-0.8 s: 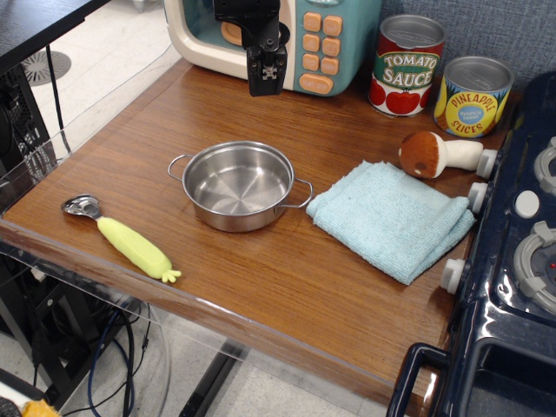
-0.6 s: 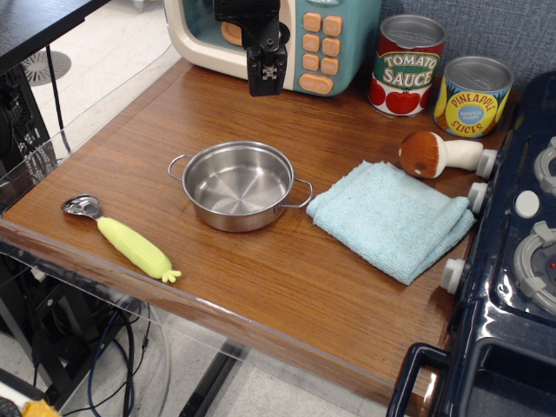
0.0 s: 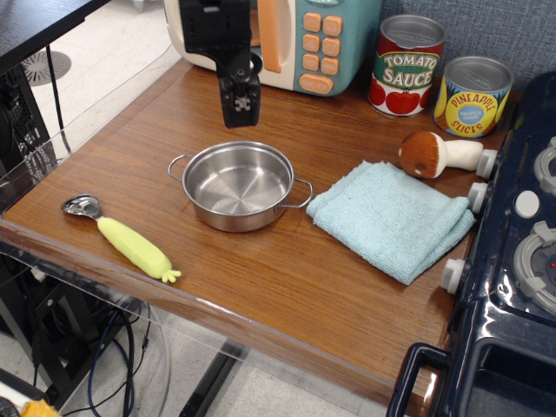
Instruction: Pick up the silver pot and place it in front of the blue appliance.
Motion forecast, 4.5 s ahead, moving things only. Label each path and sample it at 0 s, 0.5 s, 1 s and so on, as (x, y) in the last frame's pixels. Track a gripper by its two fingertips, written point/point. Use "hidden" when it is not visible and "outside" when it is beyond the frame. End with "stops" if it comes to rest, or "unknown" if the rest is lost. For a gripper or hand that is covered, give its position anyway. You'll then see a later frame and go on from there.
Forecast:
silver pot: (239, 186) (239, 186) (241, 184) (242, 182) (223, 156) (200, 124) (189, 103) (183, 96) stops
black robot gripper: (242, 126)/(245, 87) (209, 193)/(218, 152) (218, 214)/(225, 183) (227, 234)/(232, 214) (216, 206)/(220, 191) (202, 168)/(205, 155) (196, 141)/(199, 128) (195, 130)/(198, 118) (186, 138)/(193, 108) (176, 130)/(183, 92)

